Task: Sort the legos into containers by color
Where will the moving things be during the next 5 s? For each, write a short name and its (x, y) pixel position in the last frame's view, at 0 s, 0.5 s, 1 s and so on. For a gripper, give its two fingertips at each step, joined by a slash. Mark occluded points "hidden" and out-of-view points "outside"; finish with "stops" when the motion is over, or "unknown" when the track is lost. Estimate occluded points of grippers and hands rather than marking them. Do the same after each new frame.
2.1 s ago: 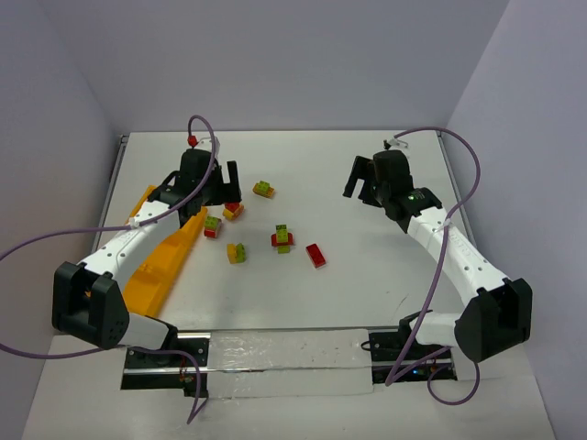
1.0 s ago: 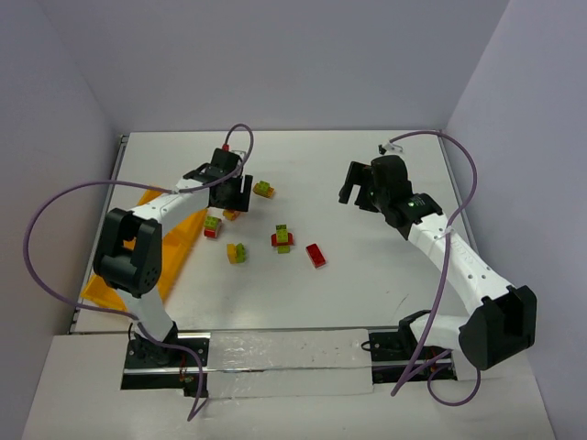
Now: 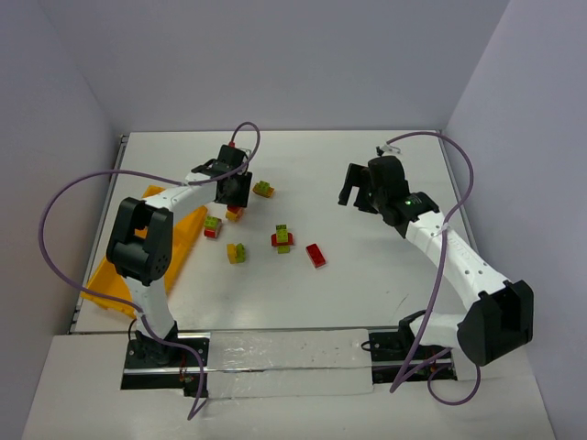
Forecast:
small red brick: (234, 209) (238, 210) (240, 210) (240, 210) (239, 211) (254, 194) (267, 179) (274, 175) (274, 176) (271, 180) (241, 182)
rounded yellow brick with orange print: (235, 214) (239, 217) (241, 217) (241, 217) (240, 219) (259, 200) (274, 183) (283, 180) (282, 181) (283, 186) (310, 192)
robot's left gripper: (230, 202)/(244, 205) (236, 203)/(245, 204) (234, 204)/(249, 205) (236, 206)/(252, 207) (237, 212)/(243, 212) (256, 193)/(264, 193) (276, 180)/(278, 178) (276, 175)/(277, 174) (277, 177)/(278, 176) (274, 181)/(275, 180) (238, 179)/(241, 176)
robot's right gripper: (341, 195)/(371, 202) (341, 196)/(371, 203) (341, 196)/(371, 203) (341, 196)/(371, 203) (341, 196)/(371, 203) (325, 199)/(352, 202) (295, 199)/(308, 198) (283, 191)/(292, 193) (278, 188)/(282, 189) (280, 192)/(282, 194) (309, 199)/(318, 200)

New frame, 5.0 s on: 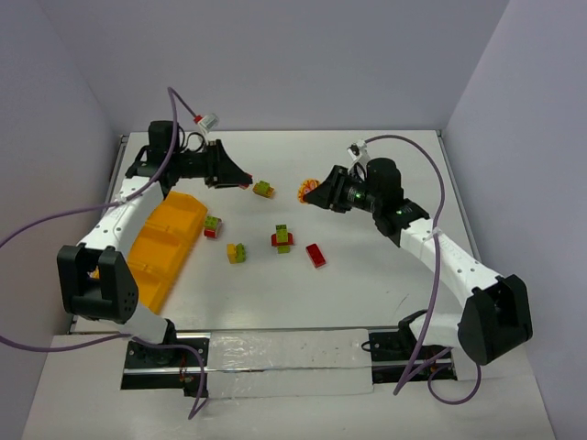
small red brick: (246, 181) (170, 190) (165, 199) (172, 220) stops
rounded yellow brick with orange print: (309, 191) (327, 204) (329, 206) (325, 204) (303, 206) (293, 216) (290, 216) (284, 213) (244, 206) (163, 213) (140, 235)
robot's left gripper: (249, 181)/(252, 179) (167, 192)/(174, 185) (154, 205)/(169, 191) (182, 195)/(204, 184) (260, 199)/(270, 198) (280, 202)/(282, 203) (290, 206)/(291, 207) (293, 210)/(293, 211) (248, 196)/(252, 195) (148, 211)/(155, 204) (131, 241)/(138, 233)
robot's right gripper: (305, 196)/(312, 198) (324, 210)/(334, 212) (327, 212)/(338, 214) (324, 208)/(334, 209) (301, 212)/(307, 210) (293, 224)/(296, 223) (290, 224)/(292, 222) (290, 225)/(292, 223) (297, 213)/(317, 210) (316, 206)/(344, 203) (318, 206)/(345, 204)

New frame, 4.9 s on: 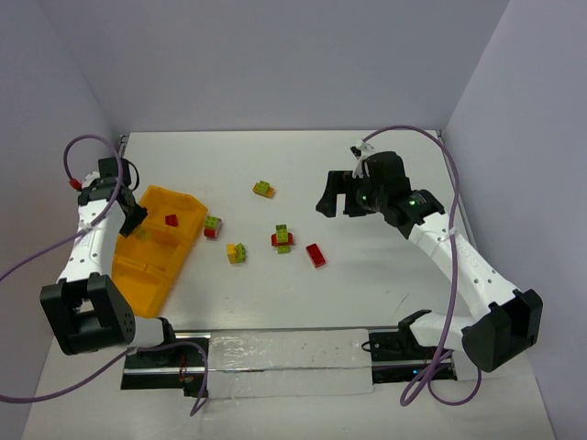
rounded yellow brick with orange print: (140, 232) (140, 245) hidden hidden hidden hidden hidden hidden hidden hidden hidden
long yellow brick: (232, 253) (232, 253) (232, 253) (232, 253) (233, 254) (247, 243) (269, 226) (274, 219) stops
lime green brick: (240, 253) (240, 253) (240, 253) (240, 253) (241, 253) (255, 241) (277, 221) (282, 216) stops
robot's left gripper: (130, 232)/(137, 224) (127, 250)/(146, 229) (194, 227)/(219, 219) (219, 247)/(242, 244) (225, 254)/(241, 253) (234, 248)/(240, 248) (264, 223)/(269, 222) (270, 218)/(275, 217) stops
robot's right gripper: (318, 206)/(345, 204) (317, 207)/(345, 205) (317, 210)/(344, 209) (315, 212)/(342, 211) (314, 213)/(341, 213) (314, 213)/(340, 213) (296, 210)/(316, 212) (287, 212)/(304, 217) (279, 214)/(292, 218) (276, 212)/(289, 216) (275, 213)/(286, 217)

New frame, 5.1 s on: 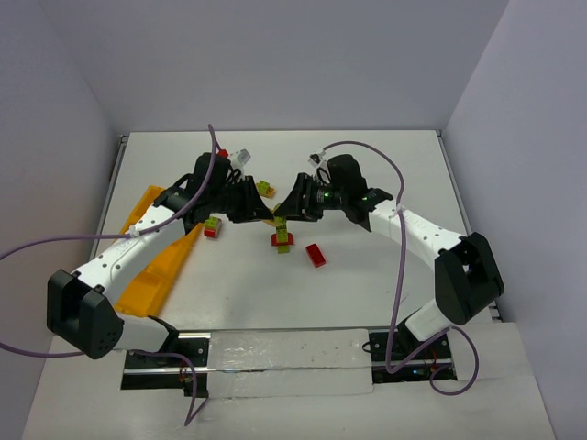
long yellow brick: (271, 216) (271, 216) (215, 209) (193, 226) (174, 245) (161, 258) stops
lime green brick: (280, 214) (280, 213) (306, 207) (309, 209) (311, 211) (308, 214) (301, 212) (296, 208) (290, 205) (288, 205) (271, 210)
robot's left gripper: (267, 216)/(272, 215) (263, 216)/(268, 215) (216, 209)/(221, 207) (149, 238)/(153, 234) (138, 246)/(161, 224) (209, 209)/(231, 200) (255, 218)/(273, 214) (271, 218)/(288, 216) (276, 212)/(295, 209) (286, 209)/(290, 209) (273, 213)/(277, 212)
robot's right gripper: (275, 213)/(284, 217) (279, 211)/(286, 213) (303, 206)/(311, 208) (312, 208)/(320, 211) (313, 209)/(321, 212) (304, 212)/(312, 214) (296, 210)/(304, 212) (292, 206)/(299, 211) (286, 202)/(292, 209) (284, 202)/(290, 209) (281, 199)/(298, 217)

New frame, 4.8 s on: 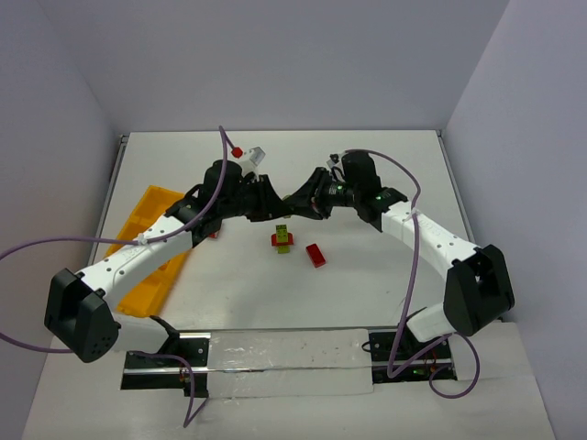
lime green brick: (288, 206) (247, 215) hidden hidden hidden (127, 296) hidden hidden (127, 296) stops
robot's left gripper: (286, 210)/(290, 209) (247, 221)/(252, 219) (162, 251)/(166, 246) (126, 267)/(128, 261) (112, 278)/(114, 271) (106, 286)/(120, 255) (175, 218)/(204, 203) (229, 212)/(258, 206) (247, 221)/(275, 218) (261, 223)/(285, 220) (269, 231)/(287, 229)
robot's right gripper: (283, 203)/(289, 211) (295, 189)/(315, 205) (320, 186)/(341, 201) (320, 188)/(342, 203) (317, 190)/(339, 205) (314, 190)/(337, 204) (319, 191)/(344, 203) (334, 203)/(363, 212) (341, 200)/(370, 209) (337, 201)/(366, 210) (335, 203)/(363, 211)

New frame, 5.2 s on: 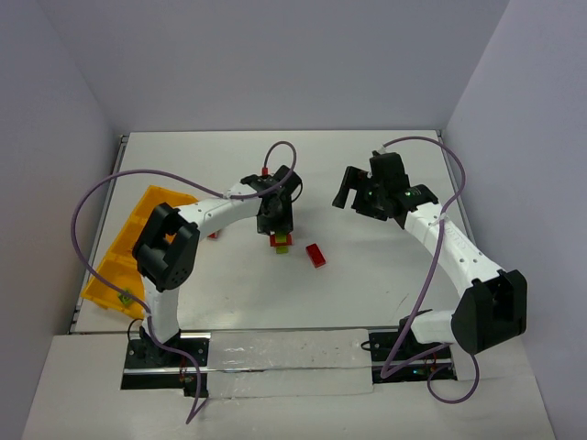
lime green brick: (280, 235) (282, 233) (289, 216) (290, 222) (290, 222) (263, 228) (205, 242) (146, 257) (113, 272) (131, 296) (140, 305)
red and green brick stack: (281, 244) (283, 242) (294, 225) (294, 233) (294, 233) (297, 230) (302, 228) (307, 226) (307, 224) (306, 222) (309, 211)
robot's left gripper: (271, 234)/(286, 233) (279, 231)/(288, 230) (290, 216)/(297, 215) (291, 222)/(298, 221) (292, 220)/(298, 219) (289, 218)/(296, 217) (256, 206)/(264, 204) (130, 242)/(136, 232) (101, 279)/(104, 269) (105, 291)/(115, 262) (190, 212)/(215, 200)
robot's right gripper: (334, 203)/(362, 212) (330, 205)/(357, 212) (307, 219)/(328, 204) (297, 233)/(312, 214) (297, 231)/(306, 219) (297, 230)/(304, 222) (311, 234)/(319, 227) (313, 230)/(322, 223) (309, 224)/(318, 217) (308, 222)/(316, 216) (315, 207)/(325, 204)

